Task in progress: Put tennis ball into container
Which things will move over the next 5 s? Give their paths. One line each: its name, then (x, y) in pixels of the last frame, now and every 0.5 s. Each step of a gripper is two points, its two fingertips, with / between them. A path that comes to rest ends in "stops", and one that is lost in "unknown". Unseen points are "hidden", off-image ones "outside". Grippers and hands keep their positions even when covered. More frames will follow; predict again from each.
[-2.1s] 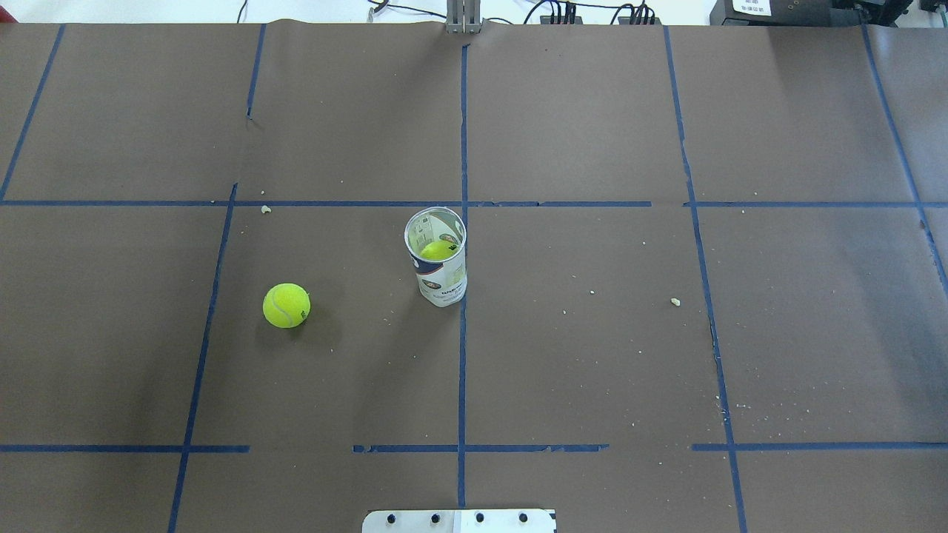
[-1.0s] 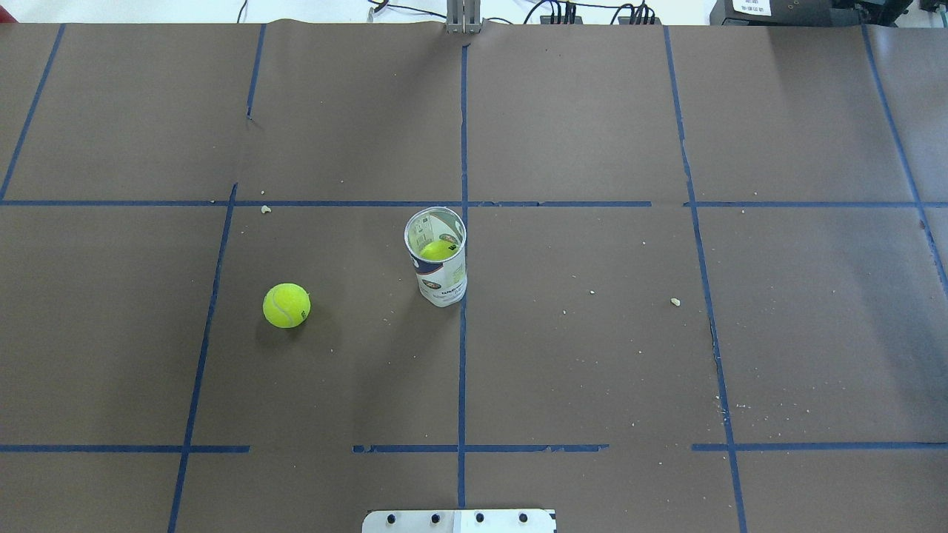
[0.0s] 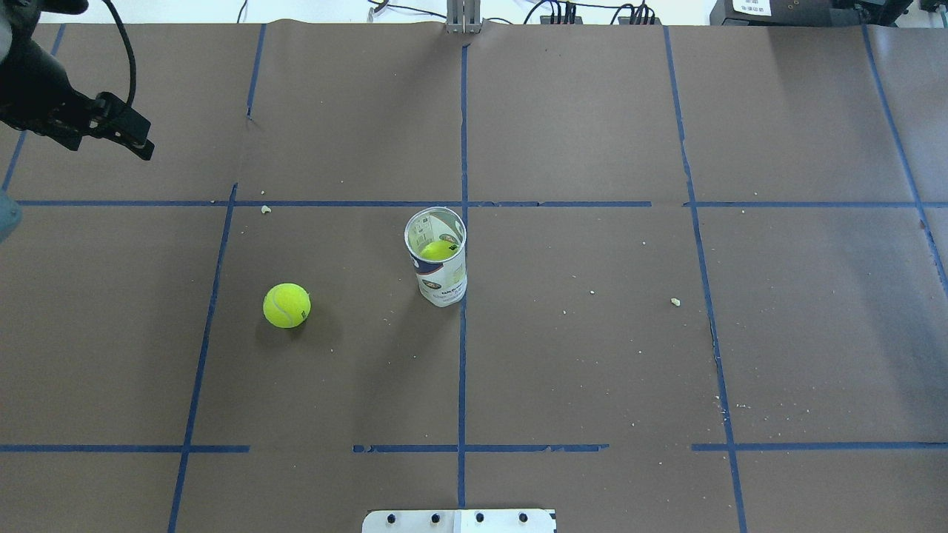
yellow tennis ball: (286, 305) (286, 305) (286, 305) (286, 305) (286, 305) (286, 305) (286, 305) (286, 305) (286, 305) (280, 297) (246, 254)
robot's left gripper: (79, 144)/(146, 154) (146, 196)/(212, 201) (206, 257)/(271, 252) (236, 277)/(296, 270) (248, 290)/(306, 283) (253, 298)/(310, 293) (256, 298)/(311, 294) (257, 299)/(312, 294) (261, 300)/(310, 295) (270, 296)/(306, 293) (226, 246)/(268, 244)

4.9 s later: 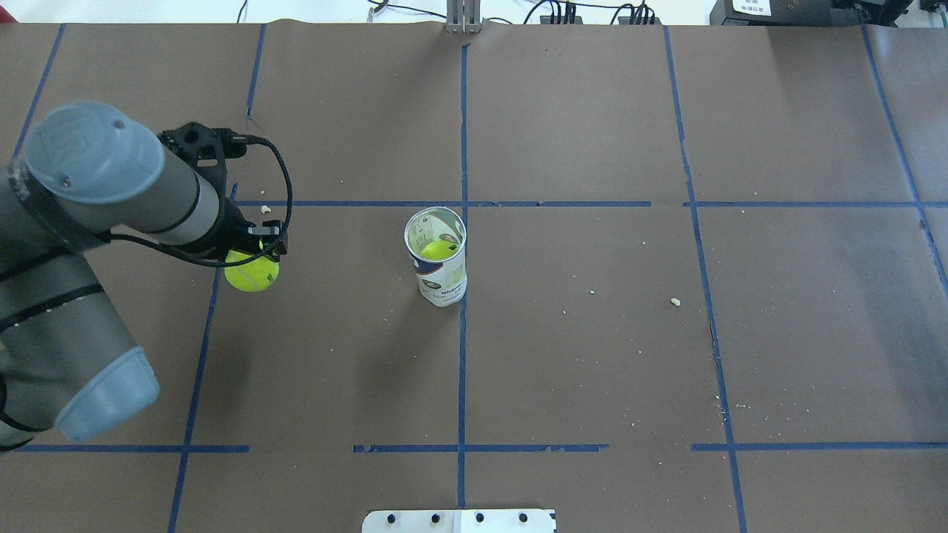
yellow tennis ball: (252, 265) (201, 171) (282, 175) (352, 194) (415, 215) (432, 216) (440, 213) (433, 215) (434, 236) (436, 244) (436, 244)
robot's left gripper: (234, 257)/(275, 256) (176, 159)/(225, 158) (246, 159)/(297, 153) (363, 204)/(410, 195) (396, 212)/(442, 203) (408, 216)/(453, 207) (419, 210)/(463, 202) (412, 212)/(455, 204) (394, 215)/(461, 202) (379, 218)/(452, 205) (287, 170)/(358, 173)

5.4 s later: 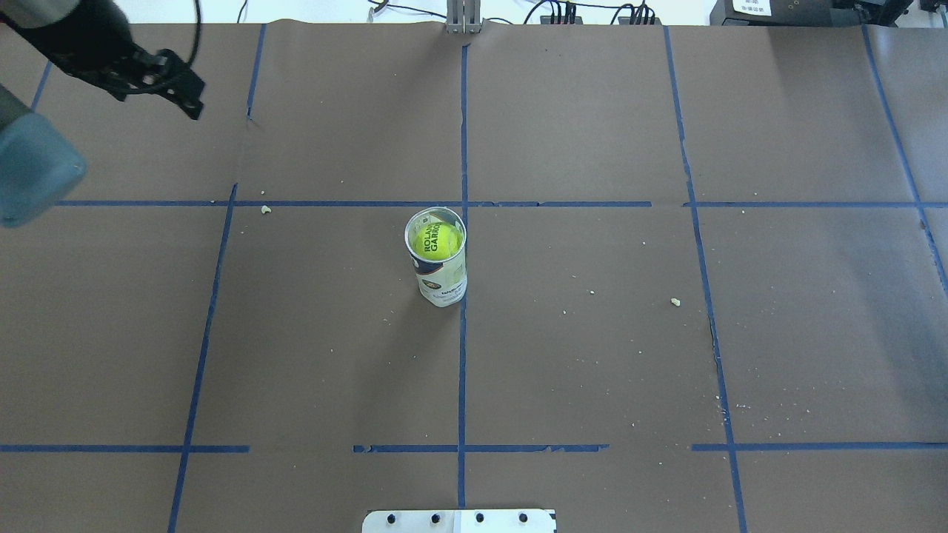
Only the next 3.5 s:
robot's left gripper: (123, 94)/(191, 113) outside outside outside outside outside outside outside

